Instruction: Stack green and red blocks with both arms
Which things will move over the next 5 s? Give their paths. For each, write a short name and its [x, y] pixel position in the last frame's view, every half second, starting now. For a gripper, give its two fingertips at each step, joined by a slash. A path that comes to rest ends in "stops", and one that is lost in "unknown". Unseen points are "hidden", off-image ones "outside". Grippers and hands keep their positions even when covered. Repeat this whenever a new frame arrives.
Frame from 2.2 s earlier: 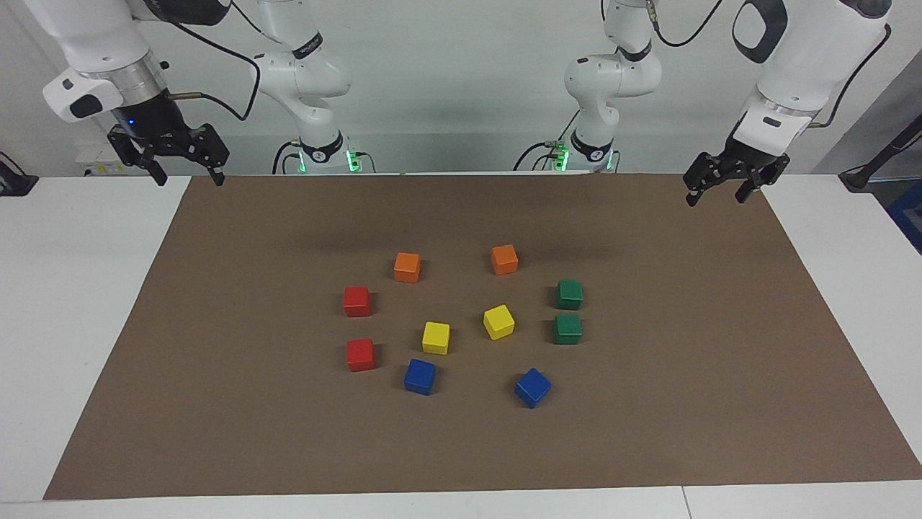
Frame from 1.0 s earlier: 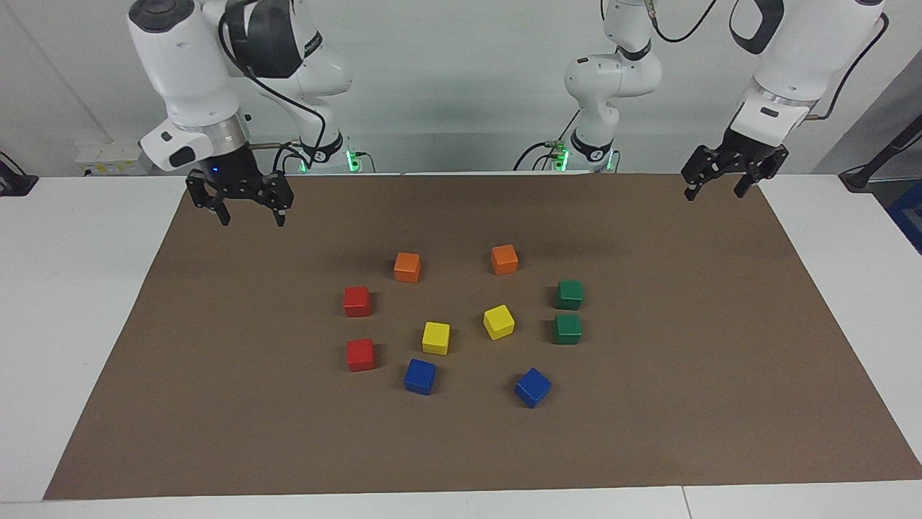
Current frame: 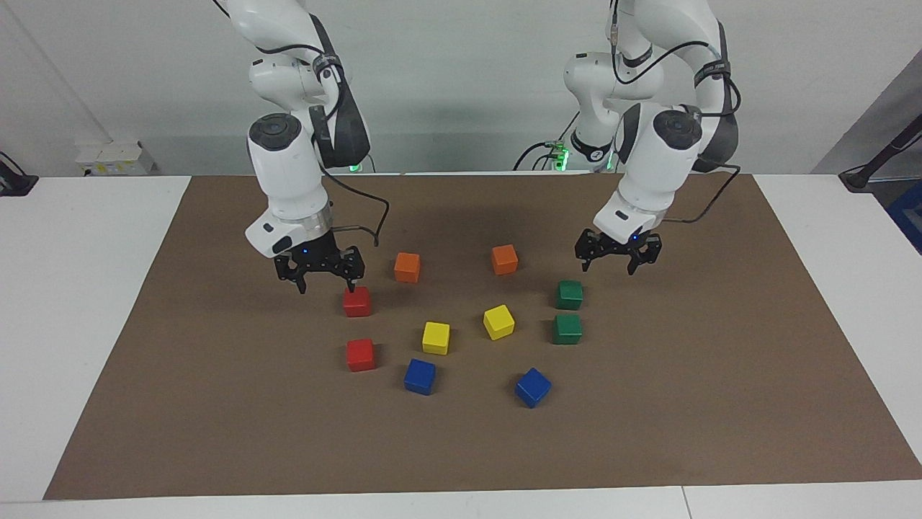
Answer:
red cube: [357, 301] [357, 301] [357, 301] [357, 301] [357, 301] [313, 301] [241, 300] [206, 302] [227, 308] [240, 313] [244, 313]
green cube: [569, 294] [569, 294] [569, 294] [569, 294] [569, 294] [585, 299] [664, 291] [722, 287] [717, 292] stops
robot's left gripper: [584, 273]/[626, 276] [567, 299]/[607, 301] [551, 306]/[590, 308] [551, 304]/[589, 306] [555, 304]/[583, 305] [564, 307]/[586, 307] [665, 299]/[688, 300] [710, 292]/[733, 294] [701, 303]/[723, 304] [701, 303]/[724, 304] [711, 299]/[752, 302]
robot's right gripper: [311, 295]/[355, 294] [327, 303]/[370, 300] [332, 306]/[372, 303] [336, 306]/[375, 303] [346, 313]/[374, 311] [296, 310]/[322, 309] [177, 304]/[206, 302] [204, 314]/[230, 311] [223, 320]/[248, 318] [231, 324]/[256, 323] [233, 324]/[257, 322]

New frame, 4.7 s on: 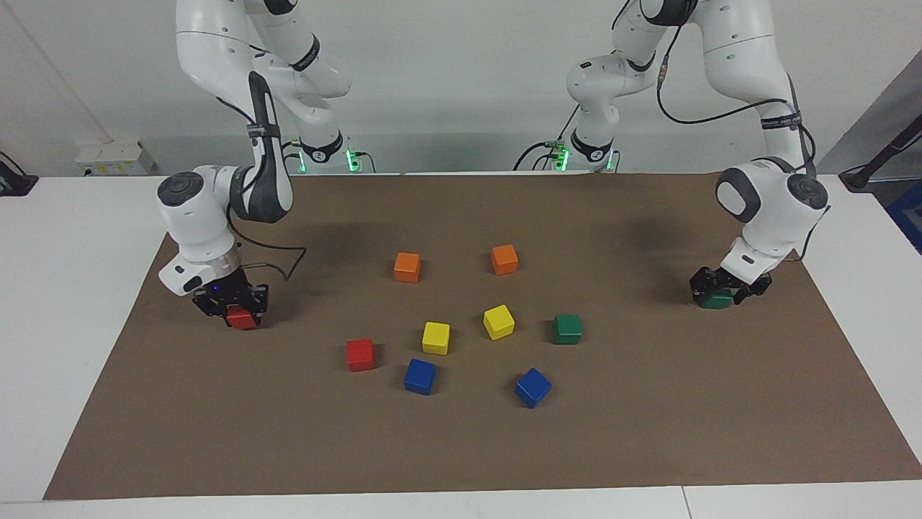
green cube: [568, 329] [568, 329] [568, 329] [568, 329] [568, 329] [569, 330] [573, 331] [710, 296] [745, 287] [740, 285] [732, 285]
robot's left gripper: [697, 301]/[733, 303] [694, 308]/[737, 309] [582, 334]/[622, 331] [566, 344]/[605, 341] [550, 341]/[589, 339] [550, 342]/[582, 340] [566, 343]/[588, 341] [688, 309]/[712, 311] [727, 296]/[752, 300] [716, 288]/[740, 293] [718, 296]/[742, 298]
robot's right gripper: [232, 324]/[256, 323] [234, 323]/[259, 322] [236, 325]/[260, 323] [225, 323]/[266, 320] [208, 313]/[255, 311] [281, 321]/[329, 321] [310, 342]/[357, 343] [333, 352]/[378, 351] [337, 351]/[380, 347] stops

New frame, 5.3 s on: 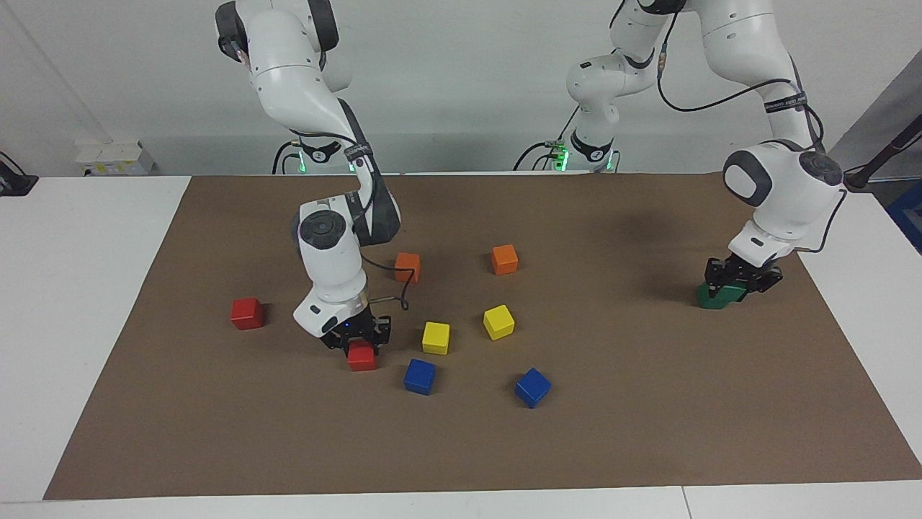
red cube: [360, 355] [315, 345] [258, 316] [234, 300] stops
robot's left gripper: [713, 297]/[737, 300] [712, 297]/[736, 300] [712, 296]/[736, 300] [713, 296]/[737, 299] [706, 293]/[744, 298] [720, 289]/[763, 295] [757, 266]/[803, 268] [755, 216]/[801, 213] [740, 200]/[785, 198] [703, 201]/[751, 203] [705, 205]/[754, 206]
robot's right gripper: [349, 356]/[373, 353] [308, 346]/[334, 346] [233, 307]/[261, 306] [223, 297]/[249, 296] [217, 301]/[244, 300] [221, 304]/[248, 302] stops

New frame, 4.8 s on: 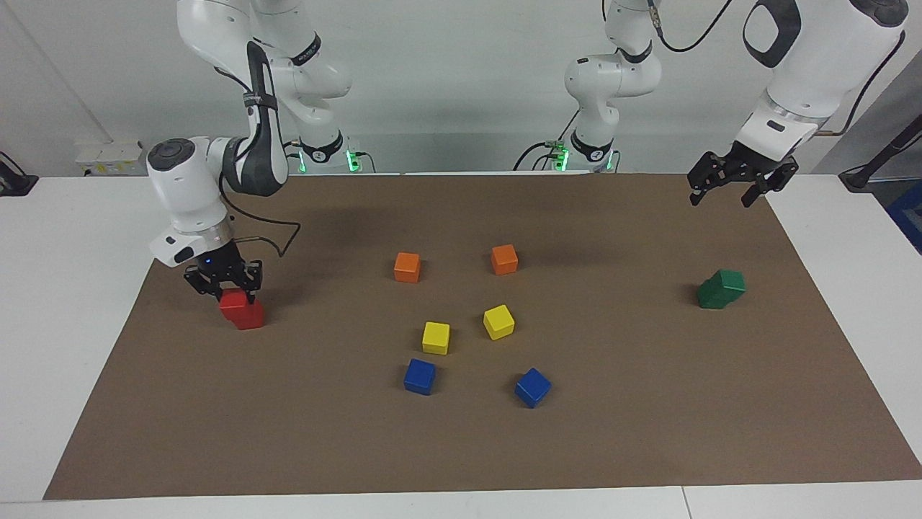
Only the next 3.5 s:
robot's right gripper: [225, 304]/[250, 302] [225, 304]/[250, 302] [216, 301]/[259, 298] [208, 295]/[254, 291] [190, 219]/[244, 217] [175, 188]/[231, 186] [181, 185]/[237, 183] [174, 184]/[230, 183]

